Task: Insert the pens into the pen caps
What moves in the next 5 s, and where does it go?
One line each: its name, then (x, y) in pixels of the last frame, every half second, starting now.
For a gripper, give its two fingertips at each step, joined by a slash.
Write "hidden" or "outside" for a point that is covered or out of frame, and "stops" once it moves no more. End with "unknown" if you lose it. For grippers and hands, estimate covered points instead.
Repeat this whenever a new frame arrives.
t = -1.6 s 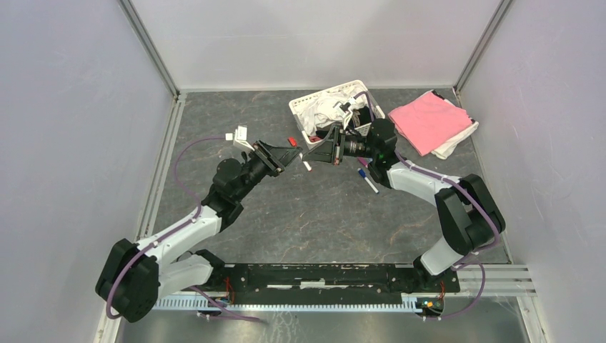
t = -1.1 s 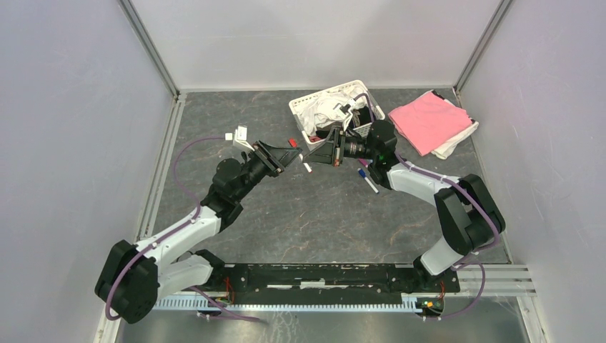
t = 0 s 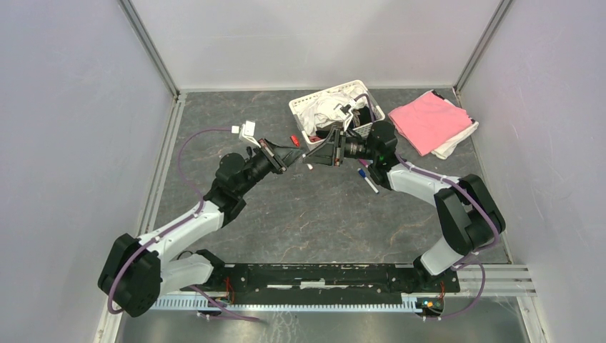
white pen with red cap: (302, 153) (303, 153) (305, 152) (304, 149) (302, 144) (304, 146) (306, 148) (306, 148) (308, 144) (312, 138) (314, 135)
robot's left gripper: (305, 148)/(305, 148) (306, 145)/(306, 145) (308, 147)/(308, 147) (295, 149)/(305, 148) (294, 138)/(306, 136) (298, 134)/(305, 133) (305, 133)/(305, 133) (304, 136)/(304, 136) (308, 130)/(308, 130) (316, 127)/(316, 127) (321, 119)/(321, 119)
robot's right gripper: (304, 159)/(304, 157) (301, 163)/(302, 161) (301, 162)/(301, 162) (301, 161)/(301, 161) (302, 163)/(302, 163) (303, 163)/(303, 163) (303, 163)/(303, 163) (303, 159)/(303, 159) (303, 152)/(303, 152) (308, 149)/(308, 149) (309, 143)/(309, 143)

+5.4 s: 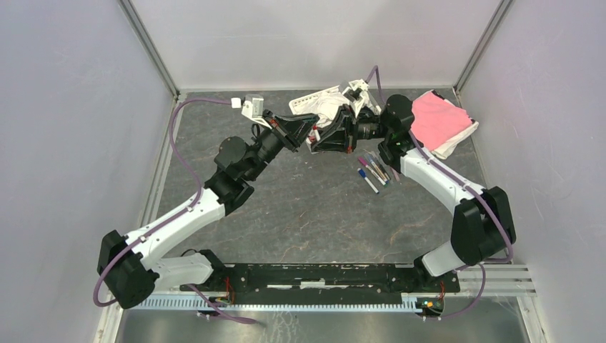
white pen with red cap: (316, 135) (316, 140) (316, 142) (318, 148) (325, 152) (341, 163) (358, 174) (368, 191) (368, 196) stops
robot's left gripper: (321, 120)/(321, 120) (319, 132)/(324, 133) (311, 145)/(326, 147) (293, 128)/(310, 131) (297, 132)/(314, 137) (288, 135)/(308, 136) (284, 143)/(304, 142) (283, 147)/(303, 146) (280, 146)/(303, 145) (242, 95)/(264, 88) (231, 93)/(253, 85)
robot's right gripper: (310, 145)/(310, 145) (310, 149)/(310, 149) (311, 151)/(311, 151) (315, 161)/(315, 161) (320, 164)/(320, 164) (338, 171)/(338, 170) (361, 184)/(362, 183) (368, 190)/(370, 188) (367, 178)/(370, 176) (419, 108)/(446, 93) (432, 89)/(465, 75)

